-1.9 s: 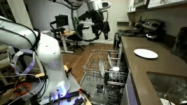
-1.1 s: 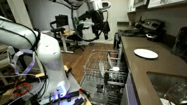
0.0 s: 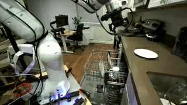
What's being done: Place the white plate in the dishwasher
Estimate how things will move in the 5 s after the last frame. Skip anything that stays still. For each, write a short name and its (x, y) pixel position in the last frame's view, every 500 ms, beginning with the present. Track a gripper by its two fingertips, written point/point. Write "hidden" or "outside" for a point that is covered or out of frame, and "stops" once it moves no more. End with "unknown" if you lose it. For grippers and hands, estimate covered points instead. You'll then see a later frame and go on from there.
gripper: (128, 33)/(117, 36) (131, 36)/(121, 39) (133, 37)/(123, 41) (133, 39)/(123, 43) (132, 44)/(123, 47) (136, 45)/(128, 50) (136, 45)/(128, 50) (136, 47)/(129, 52) (140, 48)/(133, 54) (142, 48)/(135, 53) (140, 48)/(133, 53)

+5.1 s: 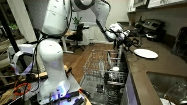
white plate: (146, 54) (146, 54) (146, 54) (146, 54) (147, 54) (148, 53) (146, 52) (142, 50) (139, 49) (137, 49) (135, 49)
gripper: (140, 47)/(133, 53) (141, 44)/(135, 51) (141, 44)/(134, 50) (140, 47)/(135, 52) (139, 50)/(136, 52) (138, 50)/(137, 51) (137, 48)/(136, 48) (133, 46)/(133, 47) (130, 46)/(130, 46) (128, 46)/(128, 46) (126, 46)/(125, 46)

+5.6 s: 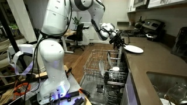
gripper: (125, 47)/(125, 47) (125, 47)/(124, 48) (124, 47)/(124, 47) (123, 47)/(123, 47) (123, 47)/(121, 48) (123, 45)/(119, 48) (122, 43)/(117, 48) (122, 44)/(118, 49) (124, 44)/(120, 50) (124, 46)/(122, 49) (124, 47)/(122, 50)

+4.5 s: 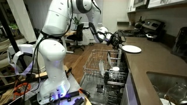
white plate: (131, 49) (132, 49) (132, 48) (132, 48) (132, 48) (130, 47) (130, 47) (130, 47) (129, 45) (127, 44) (127, 45)
gripper: (124, 46)/(122, 49) (124, 47)/(122, 50) (124, 48)/(124, 48) (125, 47)/(124, 48) (124, 46)/(124, 47) (123, 45)/(123, 46) (123, 46)/(123, 46) (123, 45)/(122, 46) (121, 44)/(121, 44) (119, 43)/(119, 44) (119, 44)/(119, 44)

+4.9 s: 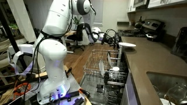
white plate: (127, 45) (126, 45) (124, 44) (122, 43) (119, 42) (117, 41) (115, 41) (114, 41) (113, 41) (111, 41) (108, 41)
gripper: (119, 44)/(119, 44) (119, 44)/(118, 45) (116, 45)/(116, 45) (114, 43)/(114, 43) (112, 42)/(112, 43) (110, 42)/(110, 42) (108, 41)/(108, 41) (108, 41)/(108, 41) (107, 42)/(107, 42) (105, 41)/(105, 42) (102, 41)/(102, 41)

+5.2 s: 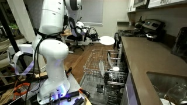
white plate: (107, 41) (104, 40) (104, 40) (104, 40) (104, 40) (103, 42) (101, 44) (99, 46) (95, 46) (93, 46) (93, 46)
gripper: (100, 40)/(100, 40) (98, 39)/(98, 39) (98, 39)/(97, 39) (98, 39)/(97, 39) (98, 39)/(97, 39) (98, 40)/(97, 40) (97, 41)/(97, 42) (93, 44)/(93, 44) (89, 43)/(88, 44) stops

